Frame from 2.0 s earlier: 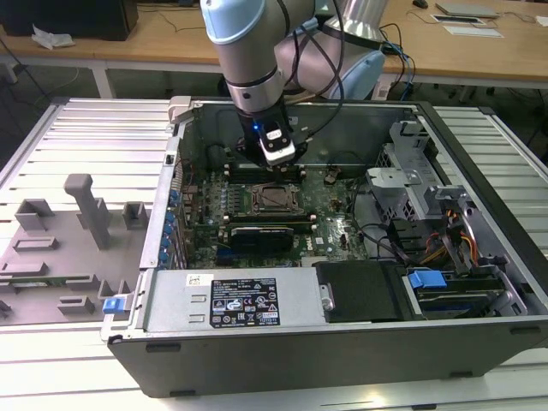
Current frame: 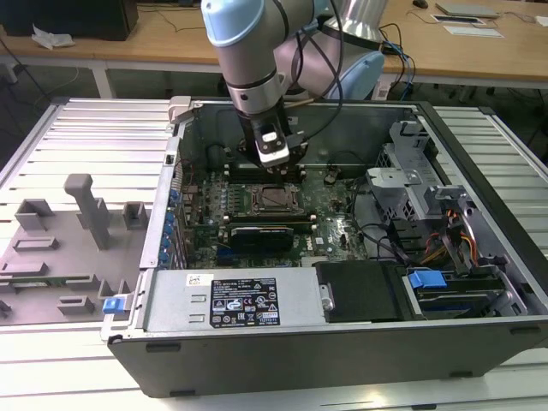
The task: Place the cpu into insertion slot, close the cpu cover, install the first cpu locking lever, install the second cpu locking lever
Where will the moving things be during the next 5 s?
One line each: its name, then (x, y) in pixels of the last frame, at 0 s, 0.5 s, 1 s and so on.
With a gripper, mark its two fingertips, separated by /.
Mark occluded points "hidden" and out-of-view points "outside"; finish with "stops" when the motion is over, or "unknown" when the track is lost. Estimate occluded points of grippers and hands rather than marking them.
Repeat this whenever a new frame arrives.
gripper: (281, 181)/(281, 181) (281, 182)/(281, 182) (282, 184)/(282, 184) (282, 183)/(282, 183) (282, 180)/(282, 180) (283, 177)/(283, 177) (283, 173)/(283, 172) (280, 173)/(280, 173) (275, 175)/(274, 174) (272, 180)/(272, 180) (271, 185)/(271, 185)

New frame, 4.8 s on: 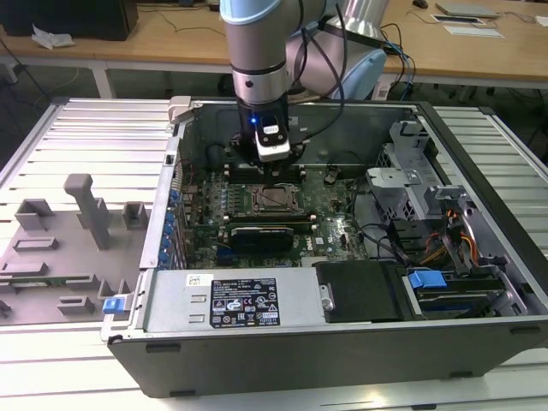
gripper: (271, 183)/(271, 183) (270, 187)/(269, 187) (269, 188)/(269, 188) (276, 189)/(275, 189) (277, 190)/(276, 190) (277, 191)/(276, 191) (277, 191)/(276, 191) (275, 192)/(275, 192) (275, 196)/(275, 196) (274, 197)/(274, 197) (275, 190)/(274, 190)

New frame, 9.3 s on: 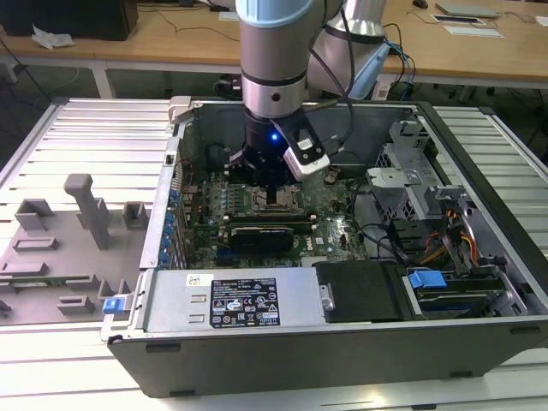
gripper: (272, 199)/(272, 199) (269, 201)/(269, 201) (264, 204)/(264, 204) (260, 206)/(260, 206) (258, 210)/(258, 210) (257, 209)/(257, 209) (256, 209)/(256, 209) (254, 209)/(254, 209) (251, 209)/(251, 209) (250, 209)/(250, 209) (250, 204)/(250, 204)

